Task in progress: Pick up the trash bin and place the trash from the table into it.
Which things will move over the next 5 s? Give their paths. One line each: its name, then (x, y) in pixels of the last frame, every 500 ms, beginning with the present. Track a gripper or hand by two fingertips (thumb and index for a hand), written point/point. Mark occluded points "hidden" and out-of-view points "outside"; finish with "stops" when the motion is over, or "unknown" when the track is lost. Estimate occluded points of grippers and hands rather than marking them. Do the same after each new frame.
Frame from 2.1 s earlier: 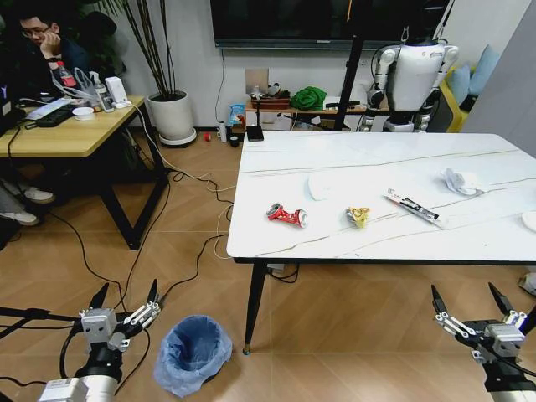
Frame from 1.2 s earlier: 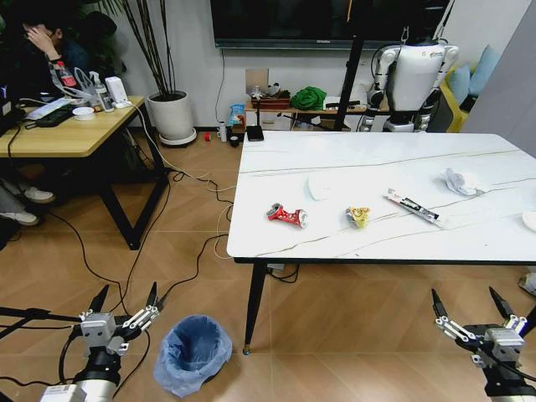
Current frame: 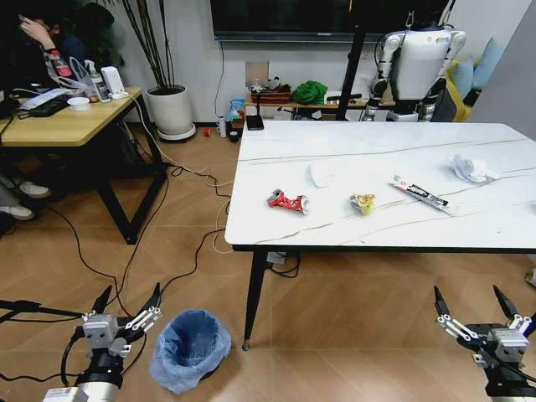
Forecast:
trash bin with blue liner: (191, 350) (189, 348) (188, 346) (187, 344) (185, 342) (184, 340) (183, 338) (182, 335) (181, 333) (180, 331) (179, 328)
yellow snack wrapper: (363, 203) (364, 198) (367, 191) (370, 185) (372, 178) (374, 171) (377, 163) (380, 156) (383, 148) (386, 140) (389, 130)
crushed red can: (288, 203) (289, 197) (290, 190) (291, 184) (291, 177) (292, 170) (292, 162) (293, 155) (294, 147) (295, 138) (296, 129)
black smartphone: (255, 122) (255, 118) (255, 113) (255, 108) (254, 103) (254, 98) (254, 92) (254, 87) (254, 82) (254, 76) (254, 70)
seated person's left hand: (35, 23)/(20, 18) (33, 18)/(18, 13) (29, 13)/(14, 9) (27, 9)/(11, 5) (25, 7)/(9, 2) outside outside outside outside outside outside
robot's left gripper: (112, 289)/(155, 286) (113, 290)/(156, 287) (113, 291)/(156, 288) (113, 291)/(155, 288) (112, 291)/(155, 288) (114, 295)/(156, 292) (113, 299)/(154, 295) (112, 305)/(153, 301) (113, 306)/(153, 302) (116, 309)/(155, 305) (117, 310)/(156, 306)
robot's right gripper: (488, 287)/(438, 289) (492, 286)/(441, 289) (492, 286)/(441, 289) (492, 286)/(442, 288) (483, 291)/(435, 294) (481, 290)/(433, 293) (477, 292)/(430, 295) (471, 295)/(425, 296) (465, 293)/(421, 296) (454, 291)/(411, 296) (455, 291)/(411, 296)

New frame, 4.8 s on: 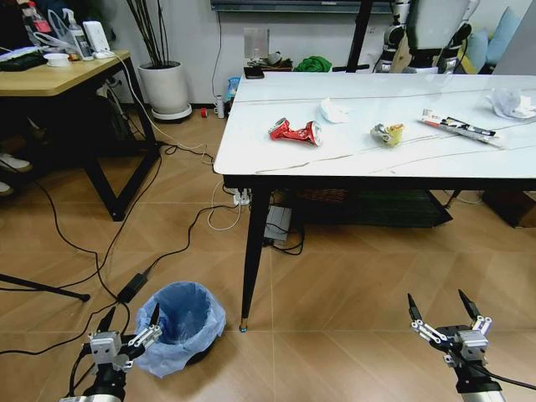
trash bin with blue liner: (179, 329) (178, 326) (177, 324) (177, 322) (176, 321) (176, 321) (176, 322) (176, 322) (179, 322) (201, 319) (218, 319)
yellow snack wrapper: (388, 134) (390, 125) (392, 119) (394, 113) (396, 109) stops
crushed red can: (296, 132) (296, 123) (297, 117) (297, 111) stops
black smartphone: (254, 72) (254, 66) (254, 63) (254, 59) (254, 56) (254, 55) (250, 46) (237, 26) (251, 22) (251, 18) (246, 20)
walking person's right hand: outside outside outside outside (135, 12)/(134, 22) (197, 31)/(207, 38) (245, 41)/(262, 46) (236, 23)/(244, 31) (249, 19)/(254, 25) (249, 16)/(253, 23) (249, 16)/(249, 27)
robot's left gripper: (116, 310)/(155, 306) (116, 311)/(156, 307) (116, 315)/(155, 311) (112, 319)/(151, 313) (96, 327)/(133, 310) (124, 320)/(154, 305) (134, 323)/(156, 312) (138, 321)/(143, 318) (140, 316)/(140, 316) (167, 302)/(167, 302) (188, 292)/(188, 292)
robot's right gripper: (455, 291)/(412, 296) (452, 292)/(409, 297) (450, 294)/(407, 298) (445, 294)/(403, 298) (410, 301)/(374, 306) (414, 309)/(377, 316) (418, 309)/(381, 315) (418, 307)/(380, 313) (418, 306)/(380, 312) (439, 308)/(399, 314) (452, 307)/(411, 312)

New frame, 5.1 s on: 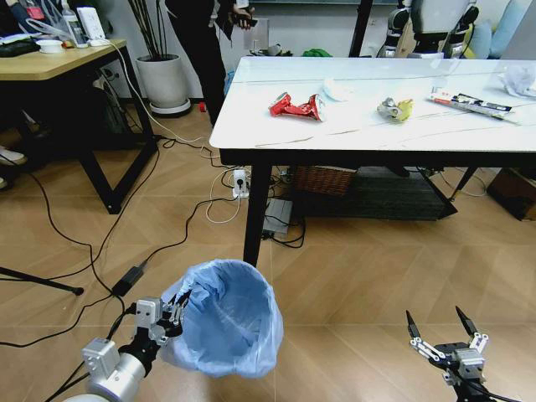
trash bin with blue liner: (221, 319) (230, 328) (239, 337) (249, 342) (260, 346) (264, 346) (263, 345) (261, 344) (258, 343) stops
yellow snack wrapper: (396, 109) (396, 109) (396, 109) (395, 112) (393, 116) (390, 125) (387, 134) (384, 144) (381, 152) (378, 161) (375, 168)
crushed red can: (297, 107) (297, 107) (297, 107) (297, 111) (296, 115) (295, 123) (294, 133) (294, 142) (293, 151) (292, 159) (291, 167)
black smartphone: (245, 21) (227, 50) (209, 79) (197, 83) (187, 81) (183, 85) (179, 89) (175, 91) (171, 91) (147, 58) (99, 75)
walking person's right hand: (250, 16)/(248, 28) (229, 44)/(227, 56) (208, 72)/(207, 85) (199, 79)/(197, 90) (194, 81)/(191, 90) (192, 85)/(190, 94) (185, 85)/(189, 95) (180, 87)/(187, 96) (178, 90)/(183, 98) (153, 54)/(157, 64) (100, 68)/(106, 73)
walking person's left hand: (250, 9)/(254, 10) (232, 50)/(232, 53) (215, 90)/(210, 96) (210, 96)/(207, 103) (209, 93)/(207, 100) outside outside outside outside outside (226, 74)/(228, 78)
robot's left gripper: (188, 291)/(188, 291) (206, 301)/(206, 301) (206, 298)/(206, 298) (214, 304)/(214, 304) (223, 311)/(223, 311) (221, 311)/(221, 311) (219, 311)/(219, 311) (216, 313)/(216, 313) (214, 311)/(214, 311) stops
robot's right gripper: (451, 308)/(410, 314) (451, 311)/(409, 317) (455, 312)/(411, 319) (456, 314)/(411, 321) (456, 313)/(411, 320) (458, 311)/(412, 318) (456, 308)/(411, 315) (459, 305)/(414, 312) stops

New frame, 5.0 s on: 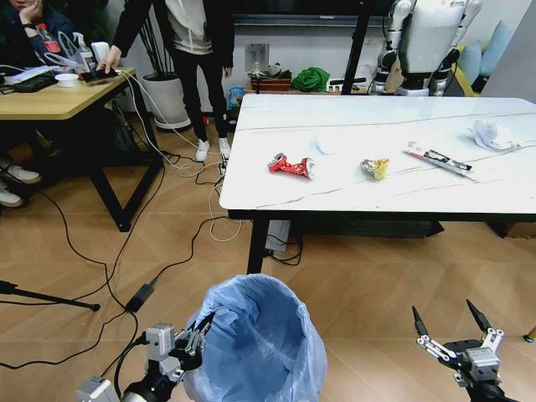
trash bin with blue liner: (255, 344) (253, 346) (253, 346) (253, 346) (253, 346) (253, 347) (252, 347) (250, 348) (249, 348) (240, 343) (235, 346)
yellow snack wrapper: (375, 168) (373, 176) (370, 183) (368, 189) (365, 195) (363, 201) (361, 206) (359, 212) (358, 217) stops
crushed red can: (291, 167) (291, 174) (290, 181) (289, 188) (289, 194) (288, 200) (288, 205) (287, 211) (286, 216) stops
black smartphone: (99, 75) (97, 86) (98, 92) (100, 95) hidden hidden hidden hidden (110, 117) stops
seated person's left hand: (40, 7)/(36, 3) (45, 10)/(41, 4) (47, 12)/(43, 6) (48, 15)/(45, 9) (50, 19)/(47, 14) (52, 24)/(49, 18) (54, 28)/(51, 22) (56, 32)/(53, 26) (58, 36)/(55, 29) stops
walking person's right hand: (100, 68)/(106, 73) (95, 78)/(100, 84) (104, 80)/(103, 86) (115, 79)/(117, 84) outside outside outside outside outside outside outside
walking person's left hand: (226, 74)/(228, 78) (223, 60)/(224, 64) (224, 62)/(226, 66) (213, 79)/(216, 85) (176, 113)/(179, 119) (139, 146)/(142, 152) outside outside outside outside outside
robot's left gripper: (212, 312)/(212, 312) (209, 316)/(209, 316) (209, 315)/(209, 315) (209, 316)/(209, 316) (209, 317)/(209, 317) (209, 317)/(209, 317) (209, 317)/(209, 317) (209, 317)/(209, 317) (206, 316)/(206, 316) (200, 312)/(200, 312) (194, 316)/(194, 316)
robot's right gripper: (461, 301)/(416, 309) (461, 302)/(415, 309) (461, 299)/(415, 307) (461, 298)/(415, 306) (461, 297)/(415, 306) (462, 297)/(415, 306) (462, 297)/(415, 305) (461, 296)/(415, 305) (461, 296)/(415, 305) (464, 290)/(417, 300) (462, 244)/(416, 260)

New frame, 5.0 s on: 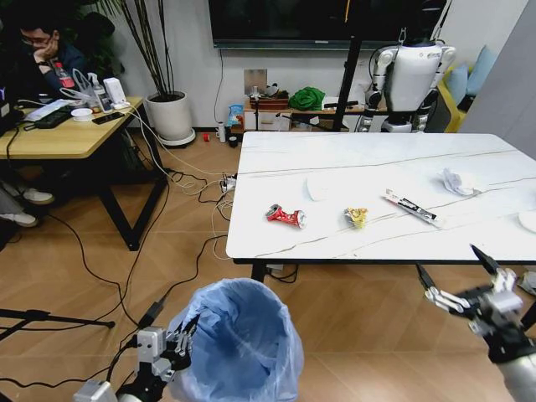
trash bin with blue liner: (235, 346) (225, 341) (223, 344) (225, 346) (224, 344) (224, 343) (228, 341) (231, 339) (237, 336) (247, 332) (255, 327)
yellow snack wrapper: (356, 217) (358, 217) (358, 217) (358, 217) (358, 217) (360, 214) (373, 199) (386, 185) (385, 179) (365, 187) (338, 218)
robot's left gripper: (194, 316)/(194, 316) (182, 315)/(183, 315) (179, 322)/(179, 322) (179, 325)/(179, 325) (178, 323)/(179, 323) (179, 323)/(179, 323) (178, 321)/(178, 321) (183, 319)/(183, 319) (194, 312)/(195, 312) (206, 308)/(206, 308) (213, 301)/(214, 301)
robot's right gripper: (462, 244)/(416, 260) (426, 211)/(391, 228) (403, 212)/(375, 225) (372, 209)/(347, 223) (368, 215)/(345, 228) (360, 215)/(348, 222) (355, 221)/(355, 221) (376, 198)/(376, 198) (373, 188)/(373, 188) (352, 199)/(351, 199) (337, 234)/(337, 235)

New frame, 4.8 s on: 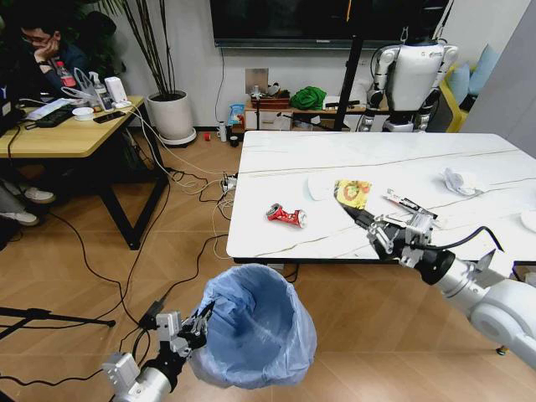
trash bin with blue liner: (253, 327) (259, 327) (286, 313) (289, 316) (286, 319) (264, 329) (254, 335) (248, 338) (246, 336) stops
yellow snack wrapper: (353, 194) (316, 255) (307, 271) (300, 306) (290, 336) (268, 343) (260, 350) (254, 353) (251, 350) stops
robot's left gripper: (211, 304)/(211, 304) (218, 302)/(218, 302) (239, 291)/(239, 291) (255, 291)/(255, 291) (244, 300)/(244, 300) (222, 308)/(222, 308) (211, 318)/(211, 318) (203, 319)/(203, 319) (201, 315)/(202, 315) stops
robot's right gripper: (348, 210)/(348, 210) (316, 274)/(316, 275) (309, 290)/(309, 291) (304, 301)/(303, 306) (314, 262)/(304, 291) (359, 200)/(331, 227) (358, 196)/(329, 210) (321, 198)/(293, 203) (315, 208)/(287, 210) (312, 211)/(288, 213) (305, 212)/(296, 213)

